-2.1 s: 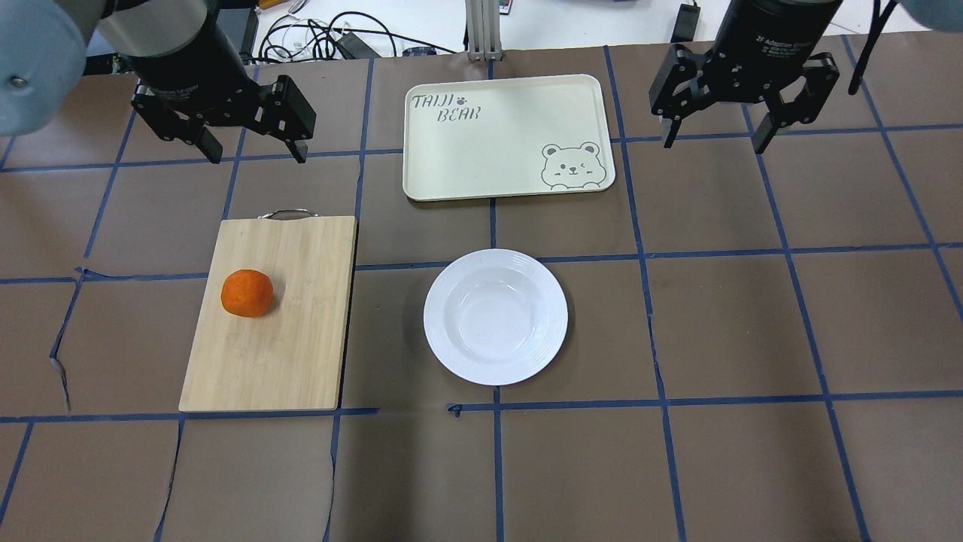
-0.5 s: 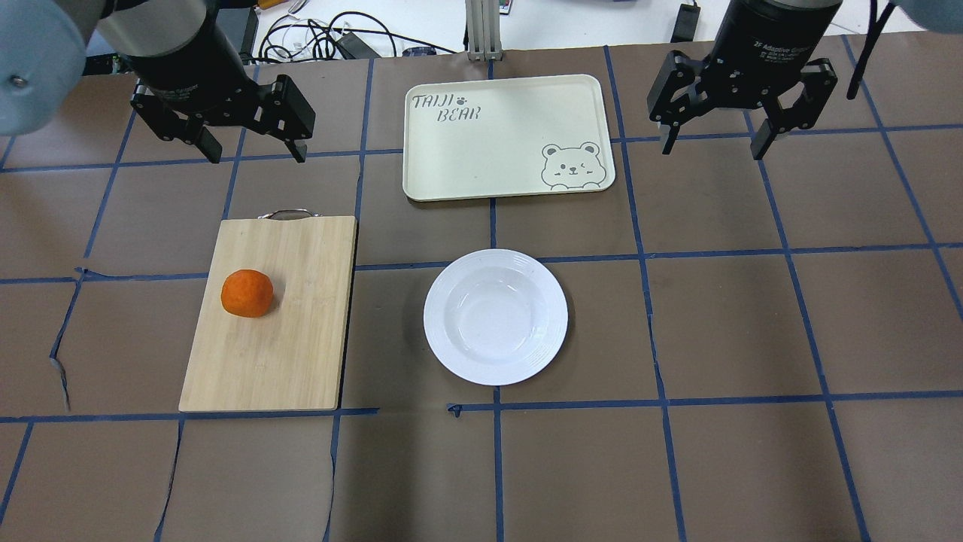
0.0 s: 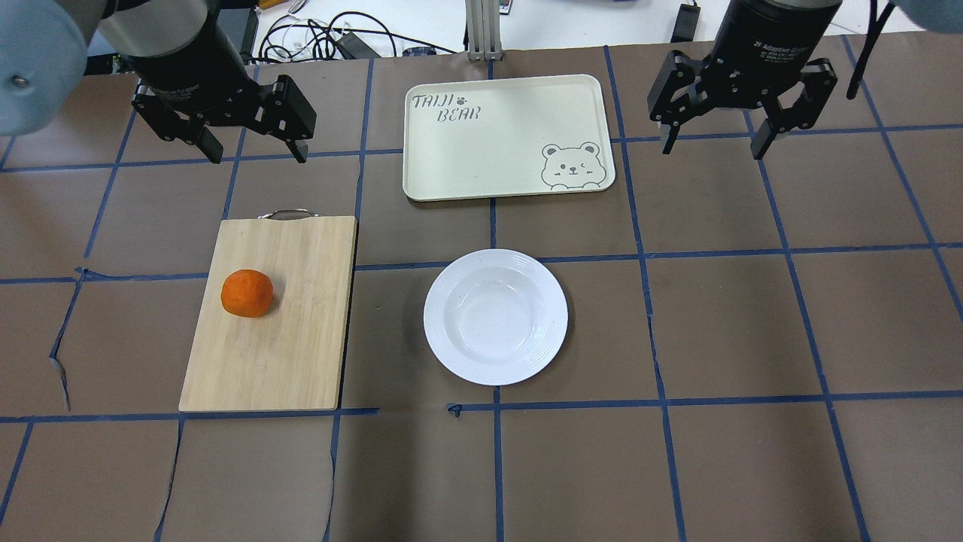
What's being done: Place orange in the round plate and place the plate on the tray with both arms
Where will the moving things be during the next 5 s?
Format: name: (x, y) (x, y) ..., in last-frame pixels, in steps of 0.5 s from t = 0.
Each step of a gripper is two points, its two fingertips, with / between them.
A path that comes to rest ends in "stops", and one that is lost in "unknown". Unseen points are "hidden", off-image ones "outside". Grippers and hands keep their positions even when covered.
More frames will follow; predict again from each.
orange: (247, 294) (247, 294) (247, 294) (247, 294) (246, 294) (241, 293) (264, 286) (370, 292) (475, 299) (493, 307) (510, 316)
robot's left gripper: (220, 159)/(298, 158) (221, 161)/(299, 160) (222, 191)/(294, 189) (215, 259)/(278, 259) (211, 284)/(270, 292) (212, 284)/(262, 293) (243, 282)/(277, 286) (345, 276)/(379, 273) (458, 302)/(492, 294) (473, 310)/(516, 303) (407, 223)/(466, 209)

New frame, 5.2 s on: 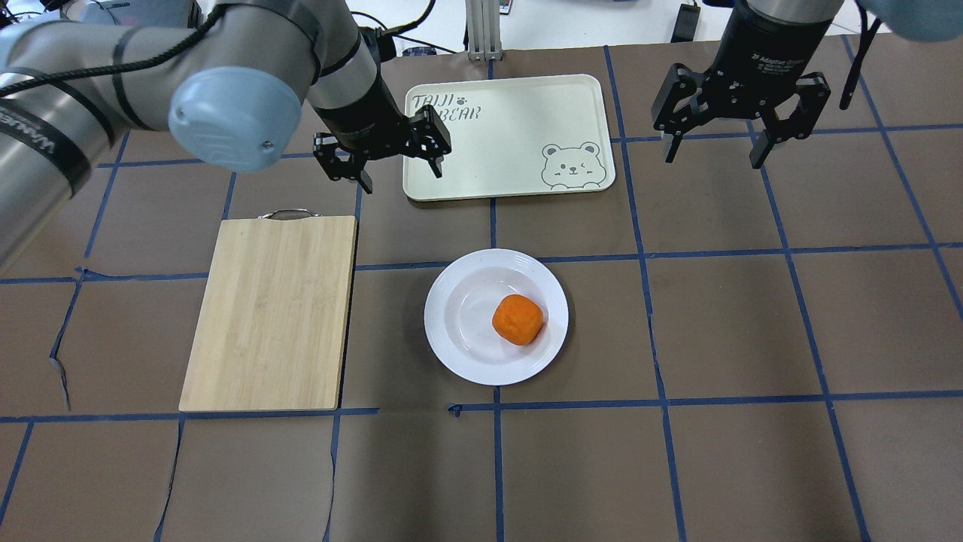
orange: (518, 319) (518, 321) (519, 319) (519, 319) (519, 319) (519, 319) (500, 304) (476, 285) (475, 279) (457, 254) (464, 193)
white round plate: (495, 316) (495, 316) (495, 316) (495, 316) (495, 316) (495, 316) (489, 314) (481, 311) (490, 298) (486, 259) (495, 199)
robot's left gripper: (374, 188)/(437, 172) (336, 168)/(409, 154) (268, 172)/(345, 166) (248, 172)/(325, 166) (248, 176)/(326, 170) (236, 173)/(314, 169) stops
robot's right gripper: (670, 158)/(749, 165) (636, 176)/(700, 181) (584, 212)/(636, 220) (546, 239)/(590, 247) (524, 257)/(557, 260) (514, 273)/(548, 275) (511, 282)/(536, 283) (517, 288)/(532, 289) (520, 255)/(528, 256) (519, 225)/(524, 225) (543, 165)/(547, 165)

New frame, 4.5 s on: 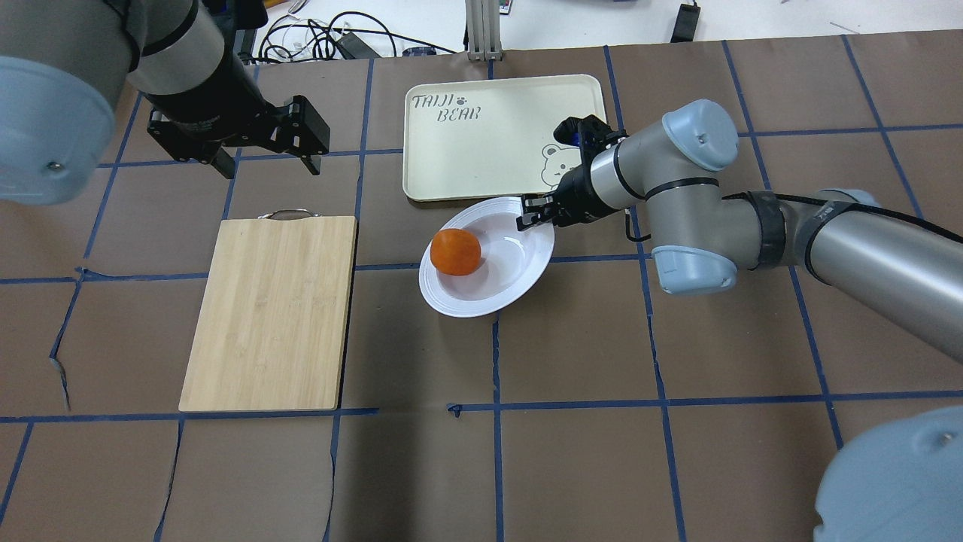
orange: (456, 253) (465, 191) (474, 128) (475, 115) (476, 119) (477, 123) stops
white round plate: (486, 257) (496, 196) (505, 134) (507, 120) (506, 123) (506, 126) stops
robot's right gripper: (520, 223)/(525, 223) (544, 161)/(548, 162) (542, 102)/(546, 103) (537, 87)/(540, 88) (535, 95)/(539, 96) (534, 104)/(537, 105) (530, 101)/(541, 104) (547, 69)/(581, 76) (579, 67)/(625, 75) (624, 98)/(682, 104) (655, 122)/(724, 130)

